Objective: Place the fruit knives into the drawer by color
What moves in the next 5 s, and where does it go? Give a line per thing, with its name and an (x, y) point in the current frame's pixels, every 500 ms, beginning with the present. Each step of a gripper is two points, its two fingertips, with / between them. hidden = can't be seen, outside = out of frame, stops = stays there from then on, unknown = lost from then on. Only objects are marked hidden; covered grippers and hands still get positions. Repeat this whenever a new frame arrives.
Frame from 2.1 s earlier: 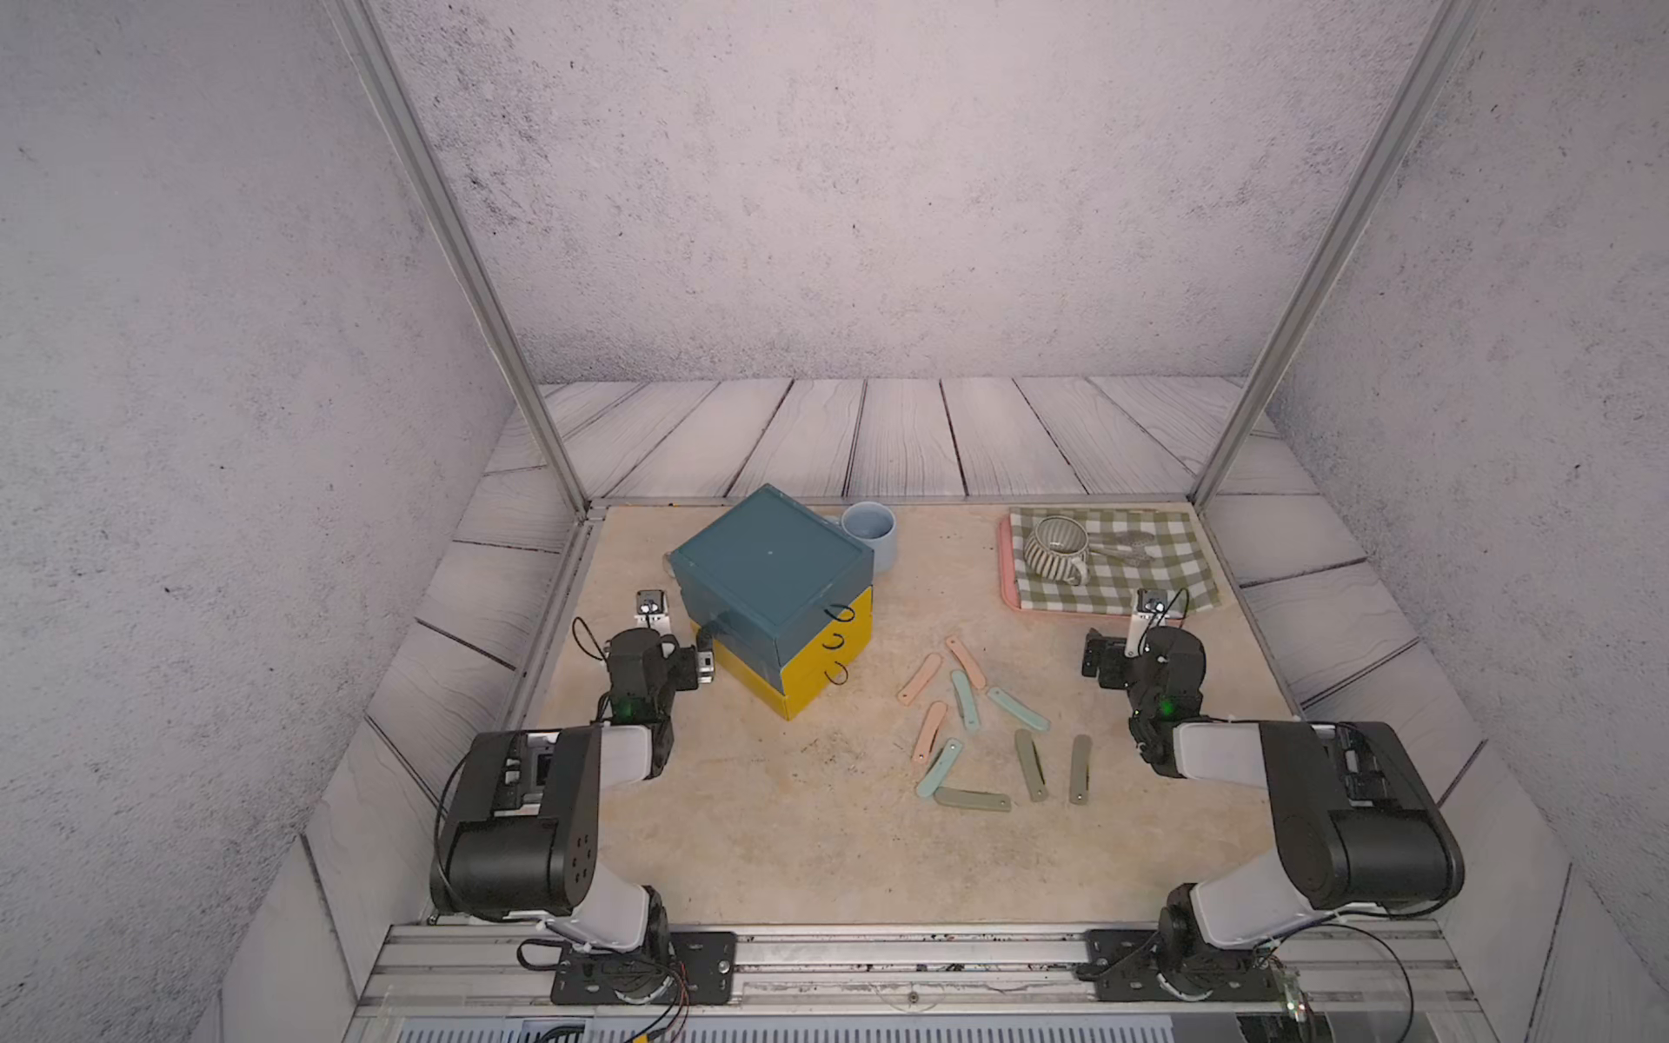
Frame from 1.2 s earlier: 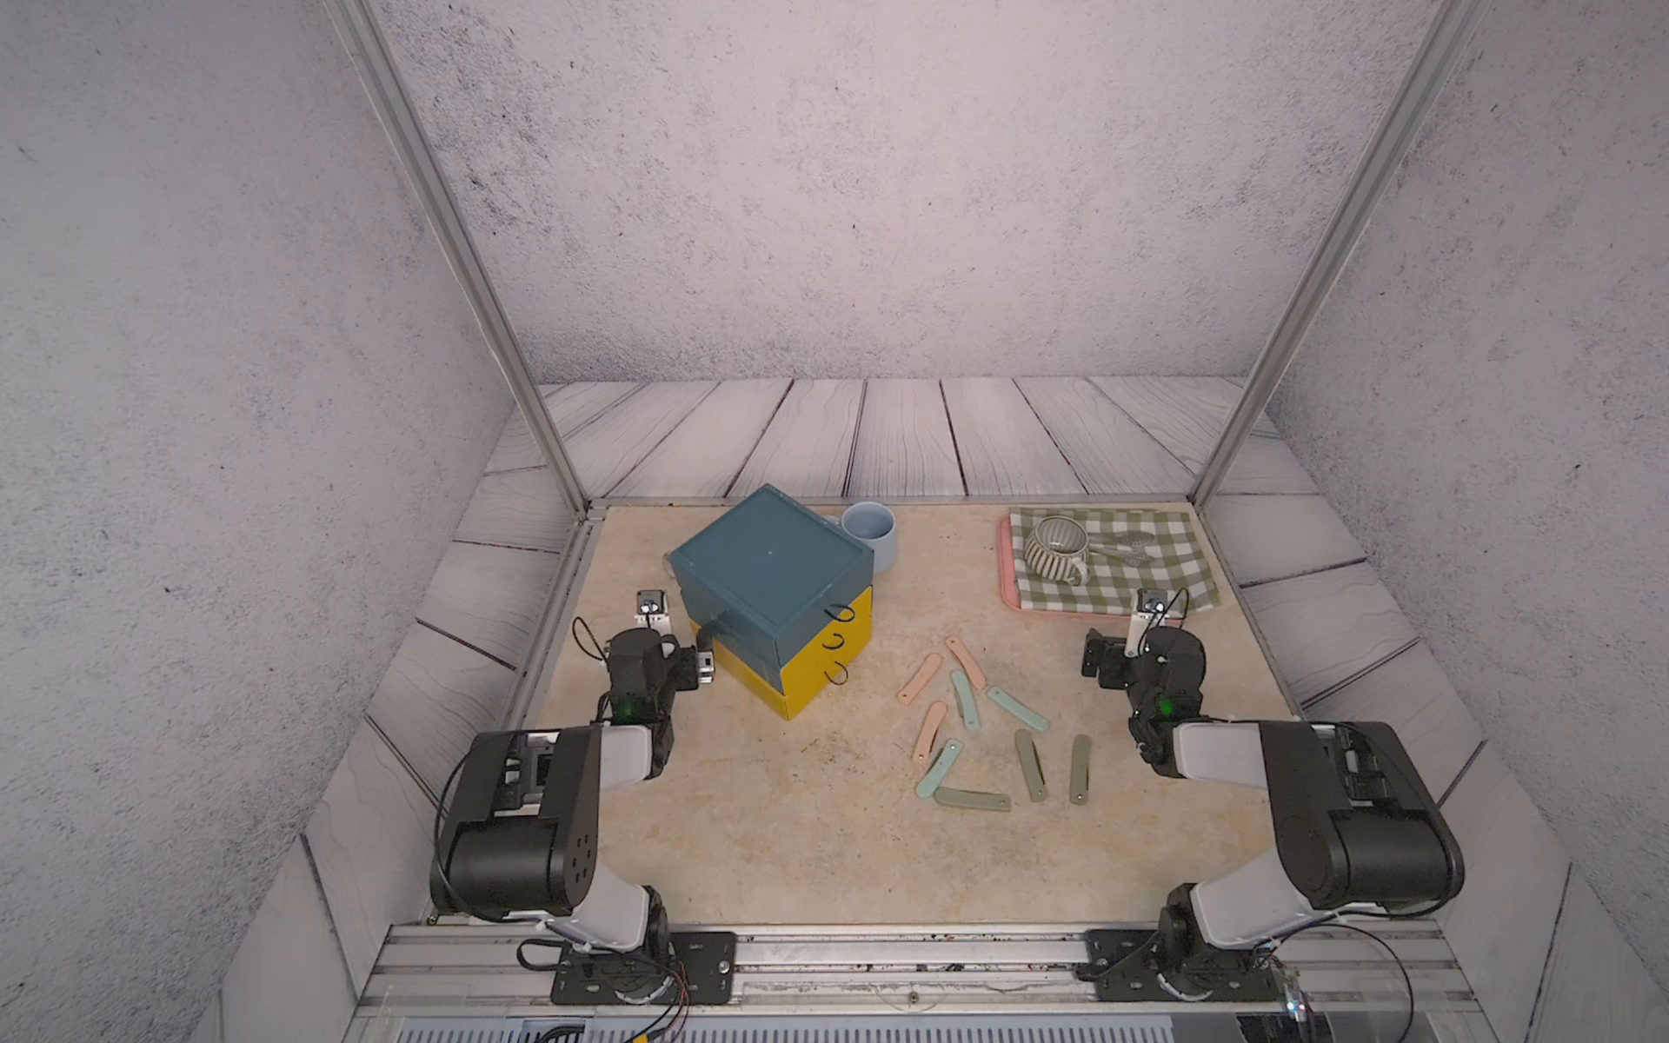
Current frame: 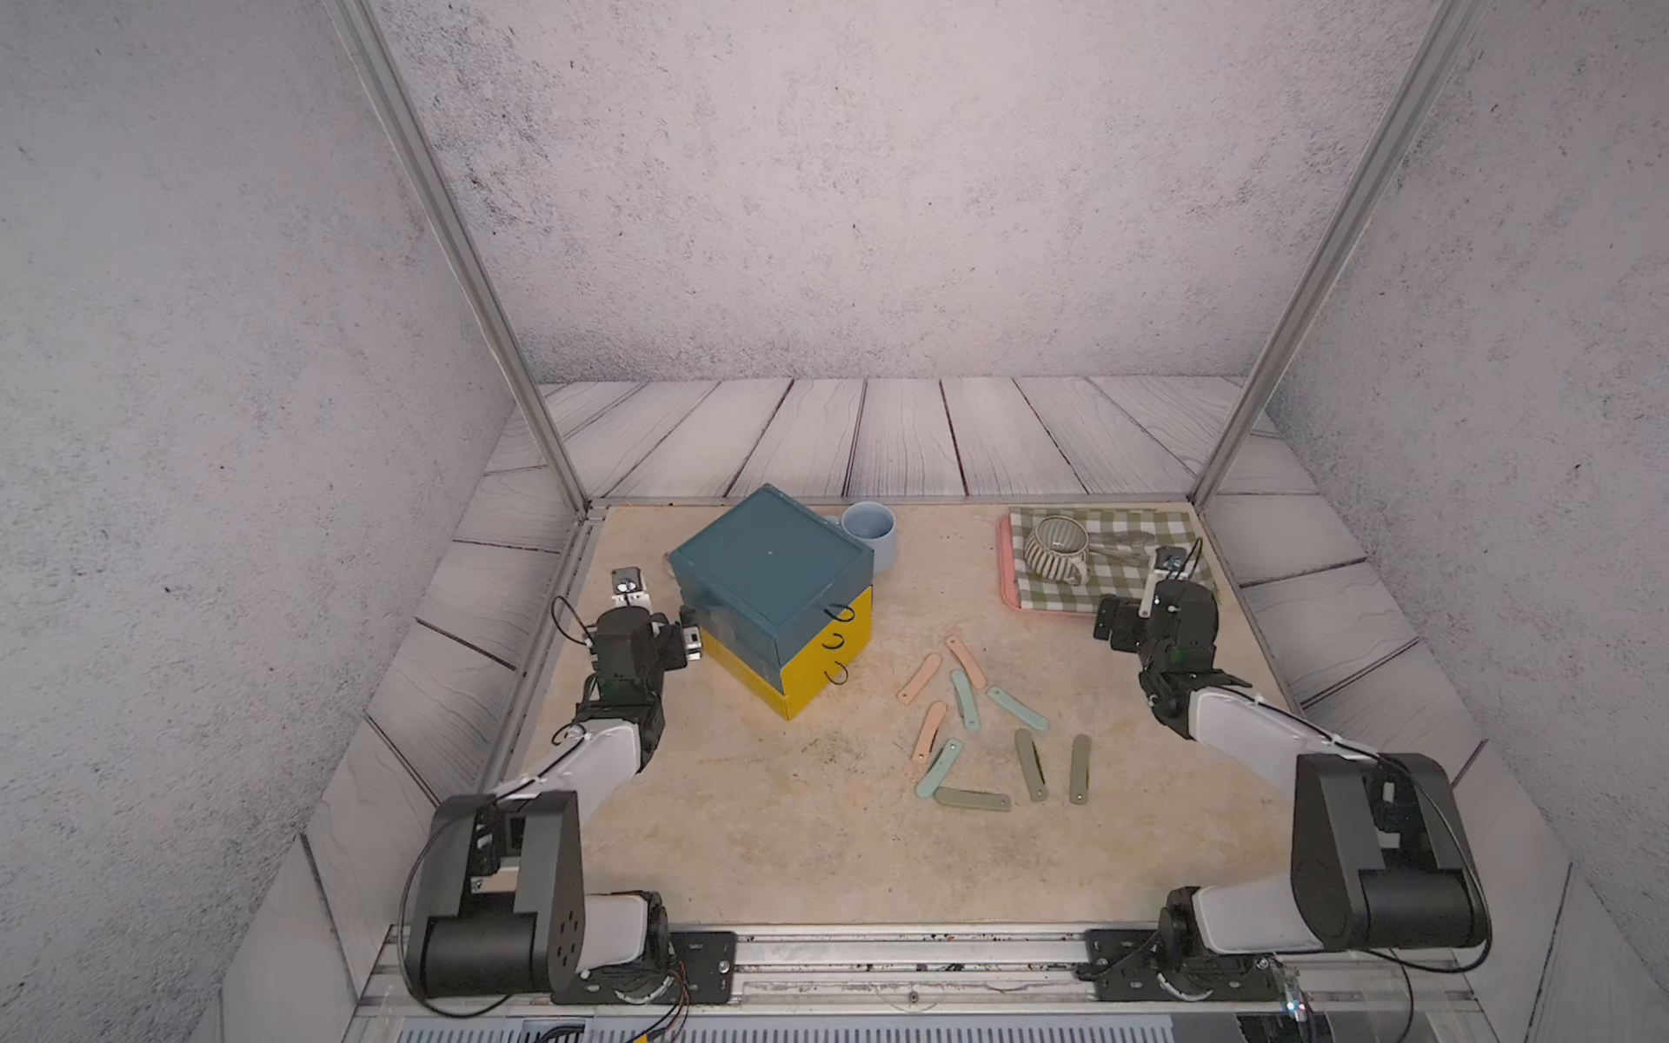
teal drawer with black loop handle: (803, 597) (803, 597) (803, 597) (803, 597) (803, 597) (803, 597) (803, 597) (803, 597) (803, 597) (814, 605) (842, 626)
left gripper: (694, 615)/(696, 626) (649, 623)/(655, 631) (677, 591)/(684, 601) (725, 570)/(729, 581) (766, 558)/(768, 569) (779, 575)/(782, 586) stops
right gripper: (1098, 618)/(1101, 608) (1124, 626)/(1127, 615) (1099, 626)/(1101, 618) (1047, 621)/(1050, 615) (977, 621)/(979, 616) (895, 616)/(897, 611) (858, 613)/(861, 605) (837, 617)/(841, 605) (829, 615)/(833, 607) (841, 625)/(844, 620) (871, 649)/(874, 644)

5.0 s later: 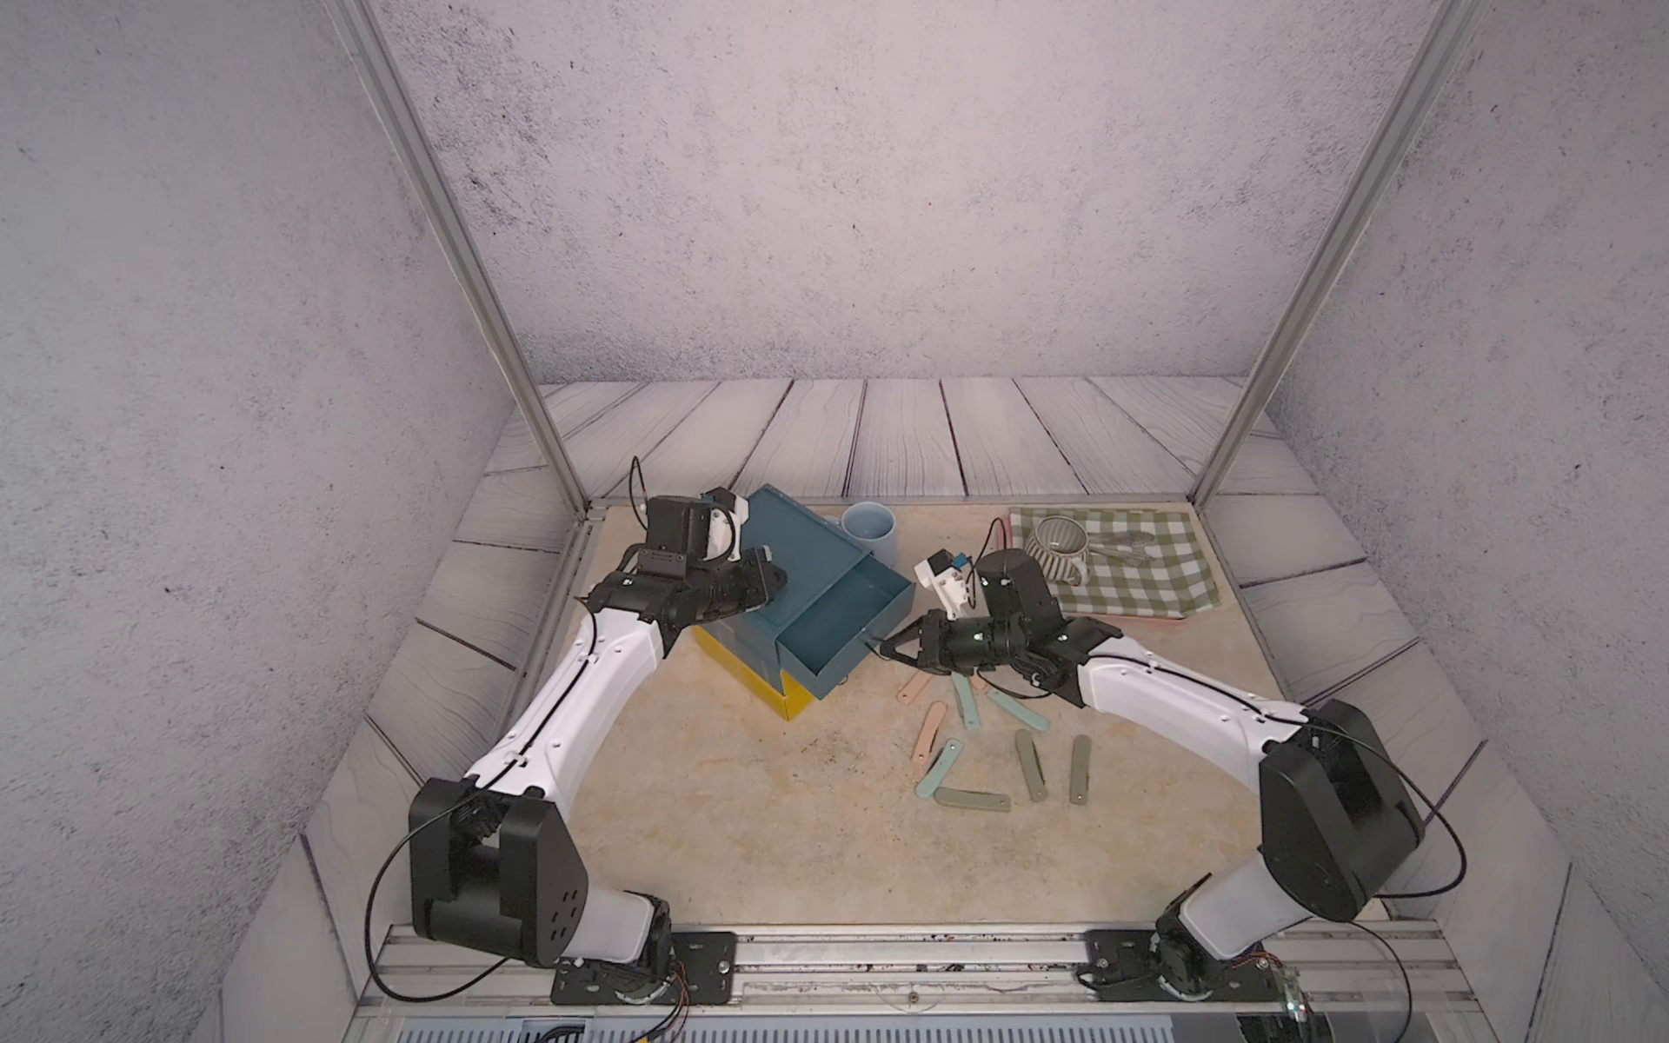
right gripper: (871, 649)/(874, 644) (887, 659)/(889, 651) (921, 684)/(927, 674) (970, 720)/(981, 710) (1020, 756)/(1035, 746) (1017, 761)/(1039, 753) (1017, 767)/(1041, 759) (1018, 766)/(1043, 761) (1019, 763)/(1041, 758) (1014, 761)/(1030, 756) (1014, 743)/(1031, 739)

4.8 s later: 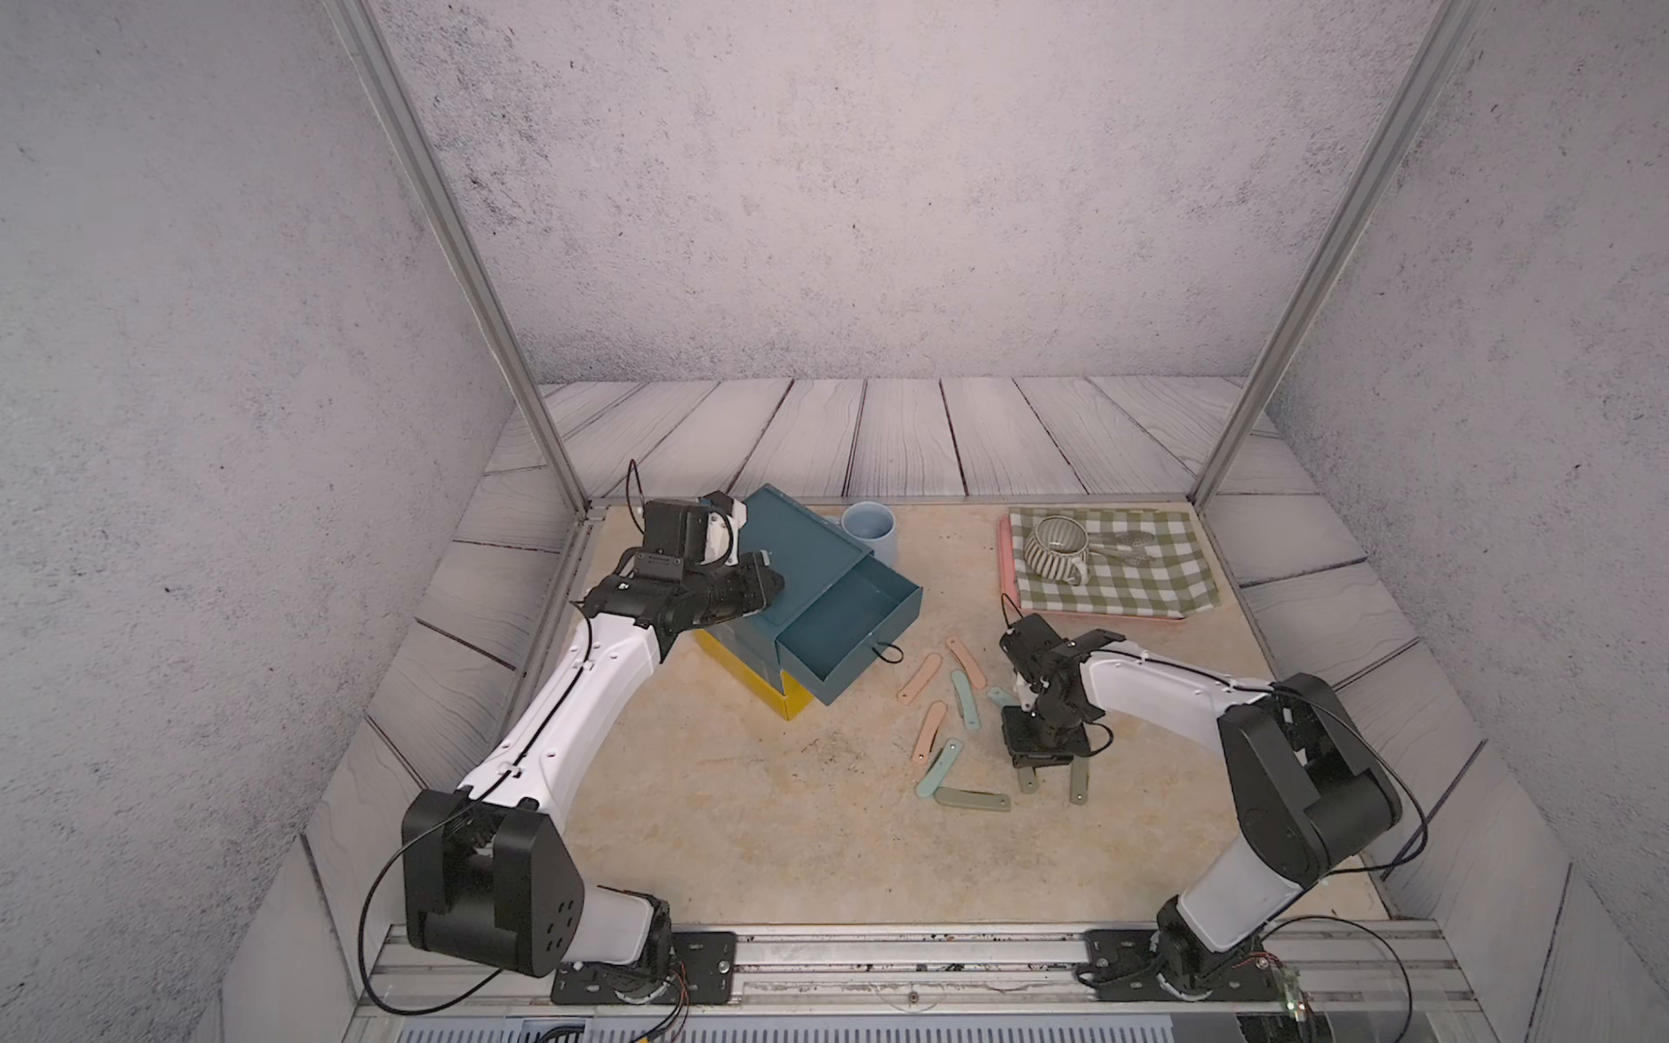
olive green folding fruit knife: (1022, 756) (1025, 722) (978, 665) (911, 607) (871, 585) (863, 591) (860, 598) (854, 609) (843, 625) stops
right gripper: (1014, 759)/(1030, 754) (1014, 720)/(1033, 717) (968, 660)/(984, 656) (903, 611)/(916, 605) (864, 592)/(877, 587) (855, 596)/(868, 590) (852, 601)/(865, 596) (848, 607)/(863, 600) (844, 611)/(863, 600) (929, 617)/(947, 605) (1032, 664)/(1049, 656)

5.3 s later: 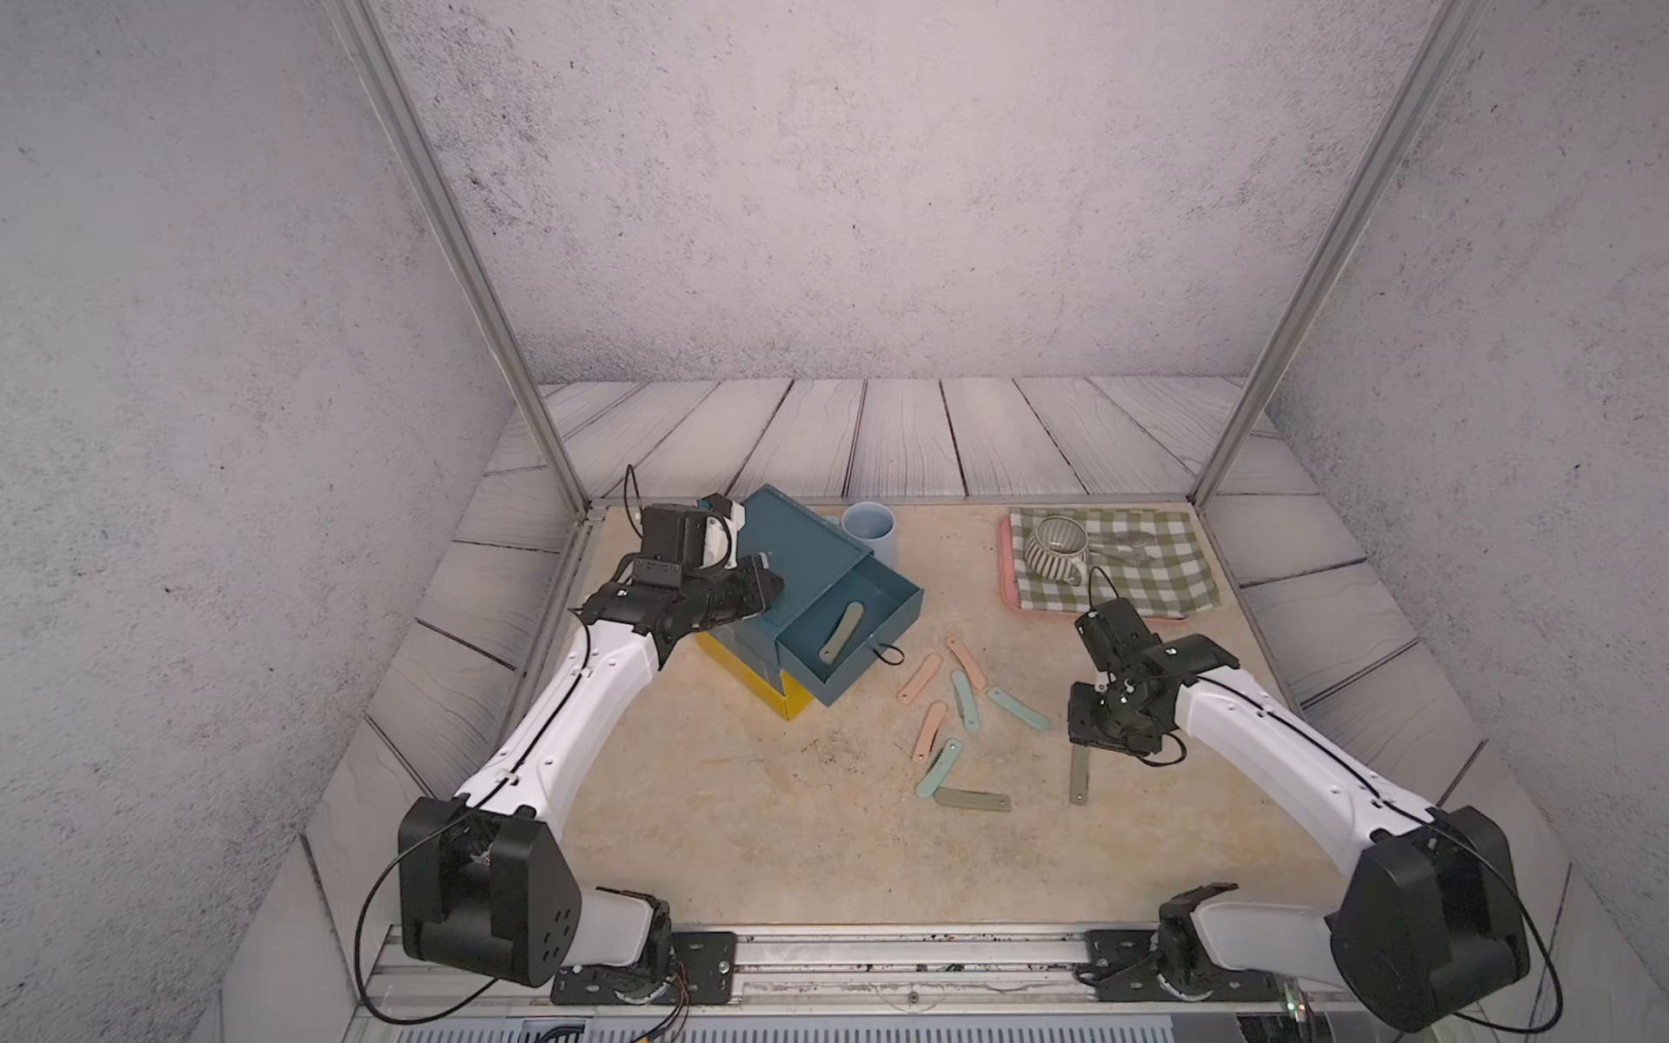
olive green folding fruit knife: (1080, 769) (1080, 769) (1080, 769) (1078, 768) (1077, 767) (1070, 762) (1063, 735) (1018, 688) (949, 634) (888, 592) (861, 595)
right gripper: (1069, 730)/(1090, 725) (1061, 761)/(1088, 756) (1061, 764)/(1088, 761) (1064, 764)/(1086, 761) (1067, 764)/(1085, 761) (1061, 758)/(1078, 757) (1054, 730)/(1071, 729) (1009, 684)/(1025, 681) (940, 633)/(955, 628) (878, 592)/(893, 587) (853, 595)/(866, 590)

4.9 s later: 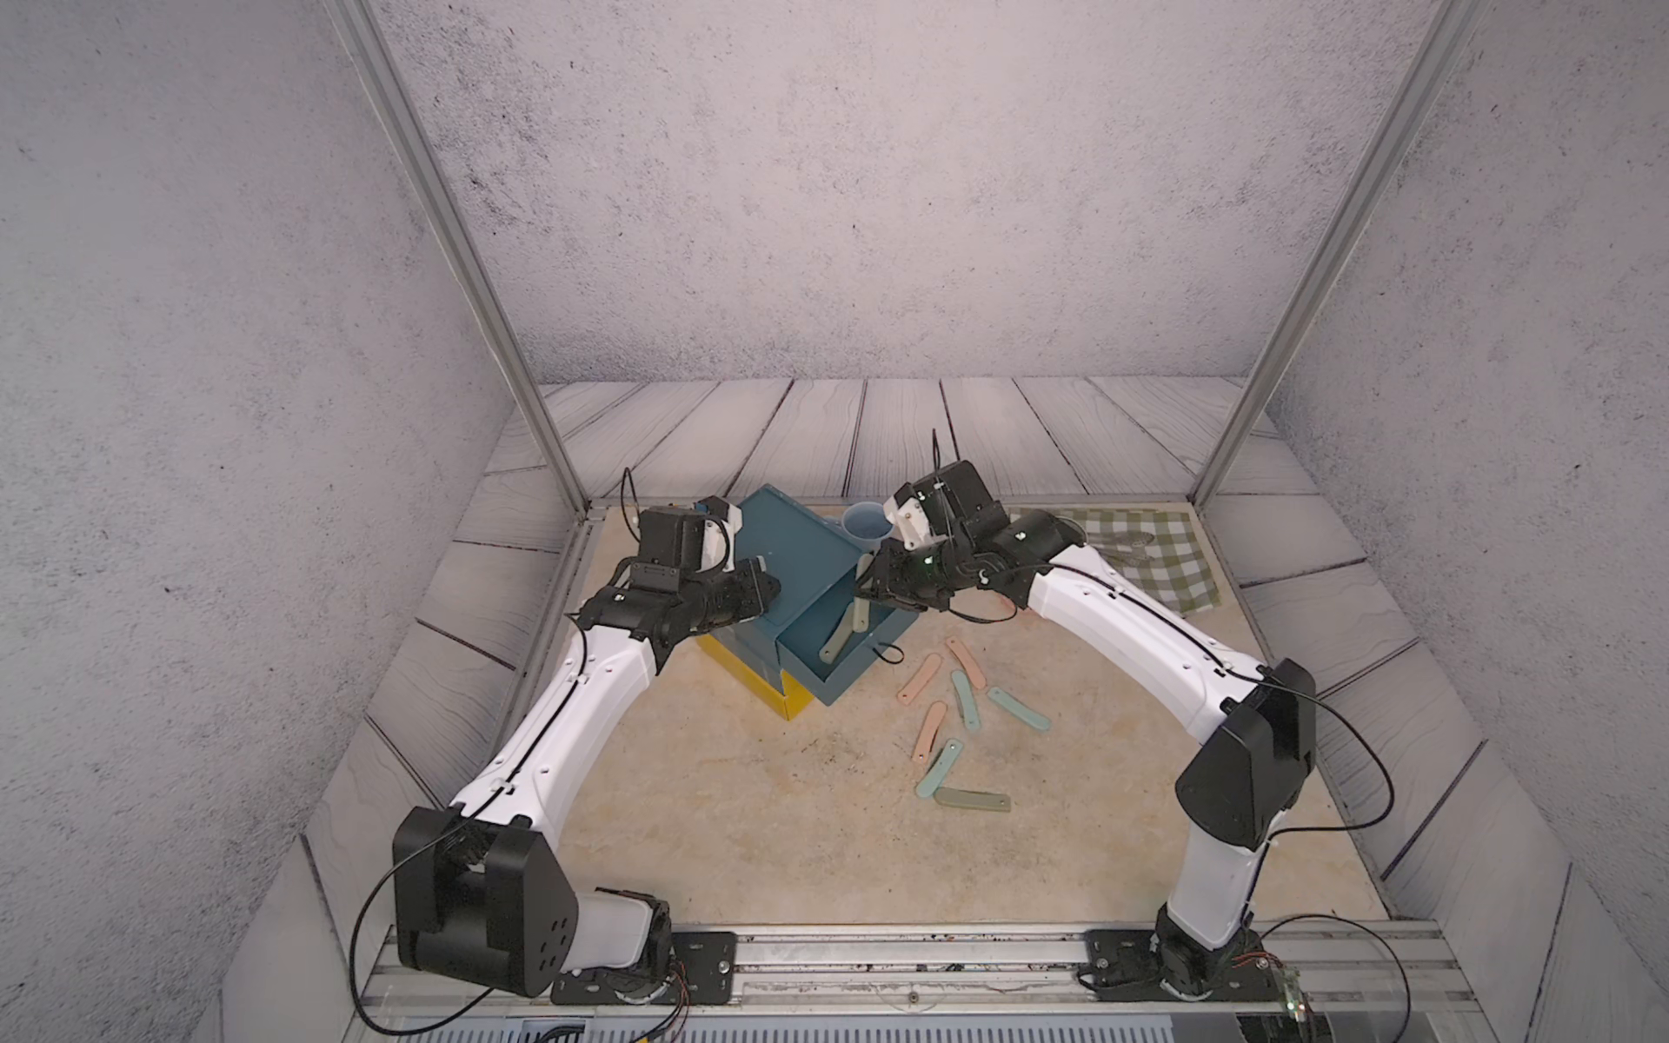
olive green folding fruit knife: (863, 592) (855, 603) (853, 605) (845, 615) (834, 622) stops
right gripper: (855, 592)/(868, 587) (847, 603)/(861, 598) (845, 605)/(861, 600) (842, 610)/(863, 597) (855, 599)/(874, 586) (916, 641)/(930, 627) (988, 757)/(997, 741) (984, 805)/(986, 785) (970, 811)/(970, 788) stops

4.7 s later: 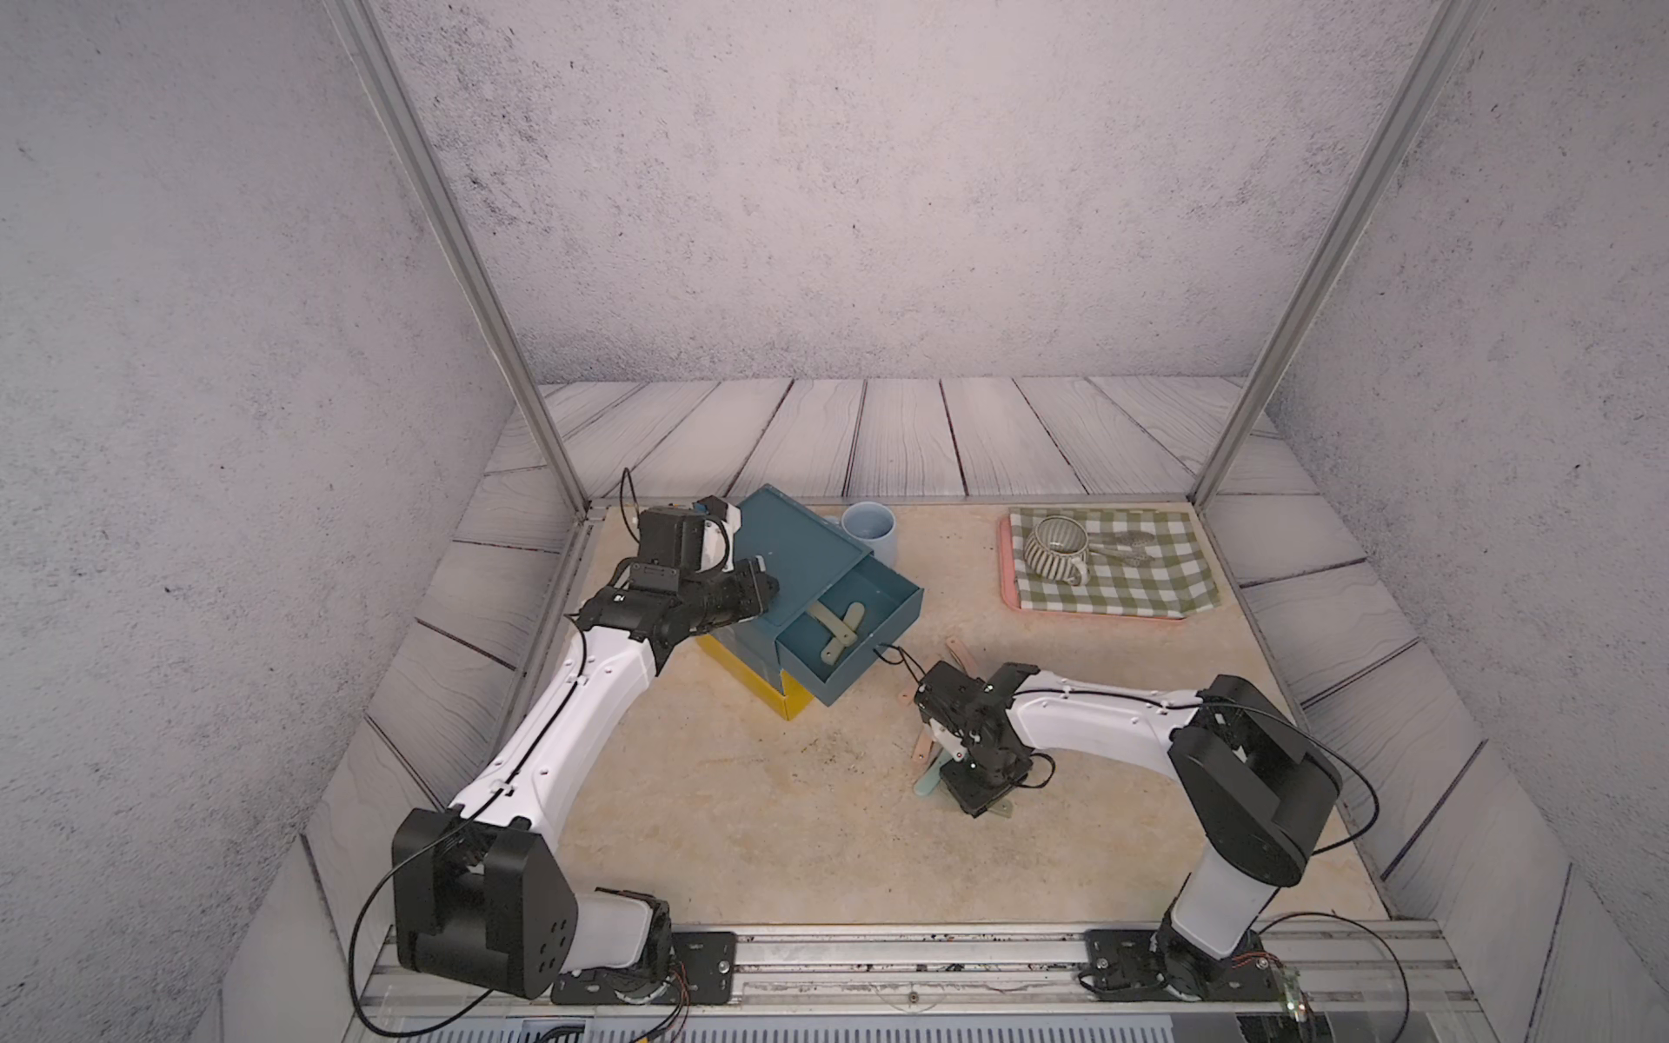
olive green folding fruit knife: (975, 798) (981, 801) (985, 806) (993, 810) (999, 773) (967, 694) (895, 615) (867, 596) (855, 594) (855, 605) (837, 620)
right gripper: (968, 806)/(973, 787) (970, 806)/(981, 793) (974, 810)/(985, 797) (982, 812)/(993, 799) (986, 773)/(999, 764) (961, 696)/(974, 688) (887, 618)/(902, 612) (859, 598)/(873, 593) (848, 597)/(861, 591) (848, 613)/(863, 600) (864, 598)/(880, 585)

